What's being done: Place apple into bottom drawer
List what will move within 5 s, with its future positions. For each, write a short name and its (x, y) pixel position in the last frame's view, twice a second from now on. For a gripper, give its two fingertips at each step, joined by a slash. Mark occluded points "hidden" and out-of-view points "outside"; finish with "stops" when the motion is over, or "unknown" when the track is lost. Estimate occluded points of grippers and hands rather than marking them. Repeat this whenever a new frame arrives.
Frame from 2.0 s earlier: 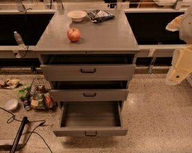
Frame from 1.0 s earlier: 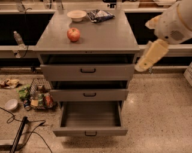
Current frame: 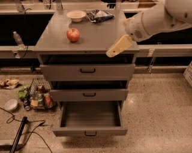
red apple: (73, 35) (73, 35) (73, 35) (73, 35) (73, 35) (73, 35) (73, 35) (75, 34) (80, 34) (93, 35) (98, 50)
robot gripper: (108, 55)/(123, 22) (99, 48)/(115, 19) (90, 45)/(106, 19) (82, 43)/(97, 20) (74, 40)/(88, 21) (71, 40)/(84, 23) (68, 40)/(80, 25) (68, 38)/(75, 28) (74, 38)/(81, 28) (86, 41)/(93, 28) (90, 56)/(98, 43)

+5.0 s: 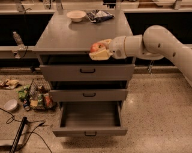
red apple: (98, 50) (95, 75) (92, 85) (90, 90) (91, 99) (91, 105) (92, 105) (91, 111) (91, 116) (92, 118) (93, 117)
robot gripper: (90, 56)/(98, 43) (87, 80)/(94, 67) (84, 91)/(91, 78) (83, 96)/(90, 83) (84, 104)/(90, 92) (85, 110)/(90, 98) (86, 111)/(91, 98) (85, 116)/(91, 105) (86, 121)/(91, 111) (86, 122)/(92, 113) (88, 120)/(93, 112)

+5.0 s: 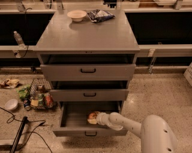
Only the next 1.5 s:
robot gripper: (88, 120)/(93, 112) (87, 122)/(97, 110) (93, 124)/(103, 111) (102, 124)/(111, 113)

